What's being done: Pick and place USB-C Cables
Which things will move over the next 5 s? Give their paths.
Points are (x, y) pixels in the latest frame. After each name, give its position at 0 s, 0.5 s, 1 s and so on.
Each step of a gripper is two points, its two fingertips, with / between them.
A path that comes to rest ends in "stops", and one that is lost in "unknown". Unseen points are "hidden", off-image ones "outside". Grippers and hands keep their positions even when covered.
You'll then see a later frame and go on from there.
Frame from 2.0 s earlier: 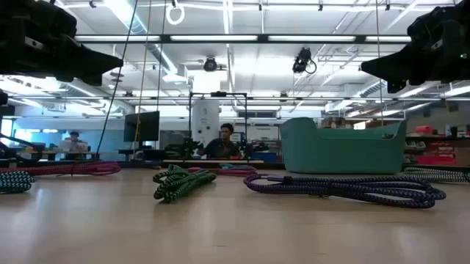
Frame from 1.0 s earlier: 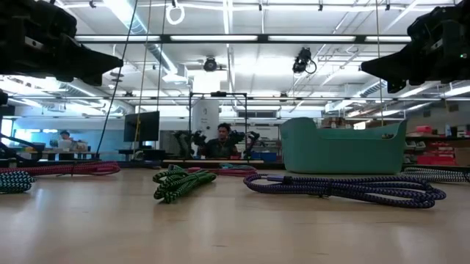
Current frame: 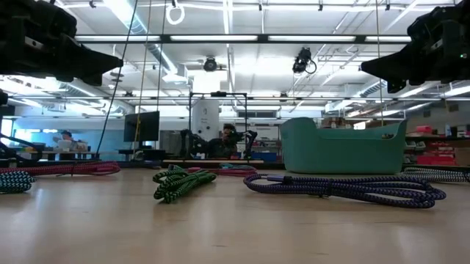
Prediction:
black and white braided cable: (441, 175) (441, 175) (441, 175) (441, 175) (441, 175) (441, 175) (443, 175) (430, 177) (430, 177) (413, 148) (373, 126)
robot's right gripper: (361, 69)/(361, 69) (361, 69)/(361, 69) (361, 65)/(361, 66) (371, 4)/(370, 5) (376, 58)/(376, 58) (441, 146)/(448, 149) (452, 181)/(459, 179) (418, 152)/(425, 157) (468, 180)/(464, 181) (442, 182)/(441, 181) (338, 93)/(338, 93)

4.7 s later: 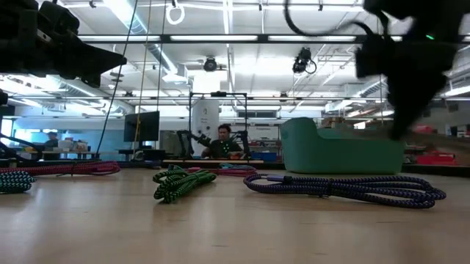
black and white braided cable: (406, 137) (351, 119) hidden hidden hidden hidden hidden hidden hidden hidden hidden
black braided cable: hidden hidden hidden hidden hidden hidden hidden hidden (369, 102) (338, 125) hidden
robot's right gripper: (386, 135)/(386, 136) (337, 111)/(337, 111) (306, 133)/(310, 135) (297, 108)/(305, 115) (356, 61)/(358, 75) outside outside outside (335, 98)/(339, 101) (335, 140)/(340, 141) (336, 139)/(350, 141)

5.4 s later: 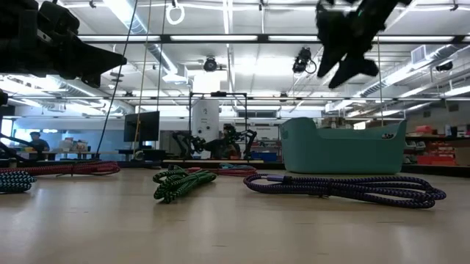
purple braided cable: (345, 189) (345, 189) (343, 189) (339, 159) (339, 120) (335, 131) (333, 138) hidden hidden hidden hidden
robot's left gripper: (125, 62)/(123, 61) (124, 62)/(123, 61) (124, 62)/(123, 61) (124, 62)/(123, 61) (124, 62)/(123, 61) (125, 62)/(123, 61) (124, 62)/(123, 61) (124, 62)/(123, 61) (125, 51)/(123, 49) (124, 21)/(124, 19) (90, 108)/(91, 107)
robot's right gripper: (321, 76)/(331, 88) (399, 26)/(396, 61) (321, 139)/(313, 155) (303, 189)/(304, 190) (302, 78)/(303, 79) (318, 124)/(319, 125) (320, 149)/(324, 149) (295, 94)/(304, 99) (271, 41)/(281, 56) (268, 71)/(281, 91) (255, 79)/(267, 96)

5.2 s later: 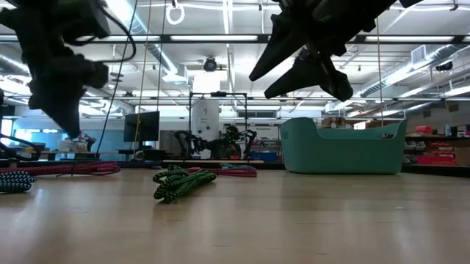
red braided cable: (60, 169) (93, 159) (126, 148) (198, 113) (312, 60) (322, 102) (317, 127) hidden hidden hidden hidden
robot's left gripper: (75, 136)/(76, 135) (68, 165)/(73, 168) (97, 171)/(97, 171) (219, 79)/(219, 78) (315, 50)/(315, 50) (318, 105)/(318, 105) (314, 129)/(314, 129) (316, 128)/(325, 122) (302, 61)/(310, 52) (197, 50)/(198, 46) (159, 68)/(160, 59)
robot's right gripper: (254, 80)/(266, 96) (255, 75)/(267, 91) (298, 39)/(306, 58) (379, 26)/(388, 46) outside/(410, 12) outside outside outside outside/(409, 4) (341, 33)/(350, 48) (263, 41)/(267, 55)

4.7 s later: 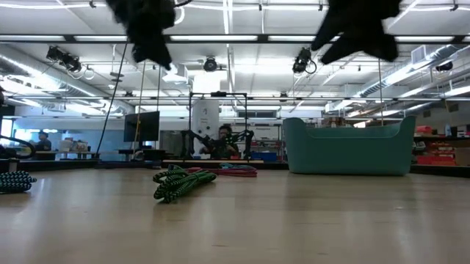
pink braided cable: (222, 172) (222, 172) (222, 172) (223, 158) (251, 126) (322, 92) (361, 133) hidden hidden hidden hidden
teal and black braided cable: (12, 182) (12, 182) (12, 182) (12, 182) (12, 182) (12, 182) (12, 182) (12, 182) (12, 182) (14, 182) (38, 169)
robot's left gripper: (168, 69)/(169, 63) (155, 60)/(155, 49) (141, 51)/(141, 46) (136, 45)/(136, 42) (141, 51)/(141, 49) (141, 53)/(141, 51) (141, 53)/(141, 52) (133, 56)/(134, 48) outside outside outside
robot's right gripper: (314, 51)/(322, 64) (239, 59)/(244, 71) (214, 142)/(224, 144) (226, 175)/(229, 176) (237, 90)/(238, 90) (322, 94)/(323, 94) (360, 136)/(363, 136) (337, 107)/(348, 112) (327, 51)/(334, 63) (327, 58)/(335, 72) (339, 14)/(343, 34)

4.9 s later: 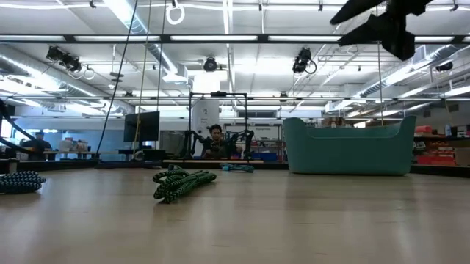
teal and black braided cable: (18, 182) (120, 116) (258, 76) (306, 94) (323, 116) hidden hidden hidden hidden hidden hidden
teal plastic basket: (349, 147) (349, 147) (349, 147) (349, 147) (352, 147) (358, 147) stops
robot's left gripper: outside (4, 113)/(3, 110) (243, 87)/(244, 84) (327, 90)/(329, 87) (326, 126)/(328, 123) (327, 124)/(335, 112) (323, 82)/(330, 72) (268, 71)/(273, 66) (258, 72)/(259, 71) (169, 113)/(170, 112) (147, 109)/(148, 109)
robot's right gripper: (333, 26)/(338, 45) outside outside outside outside outside outside outside (361, 40)/(359, 58) (285, 73)/(279, 91) (195, 121)/(178, 131)

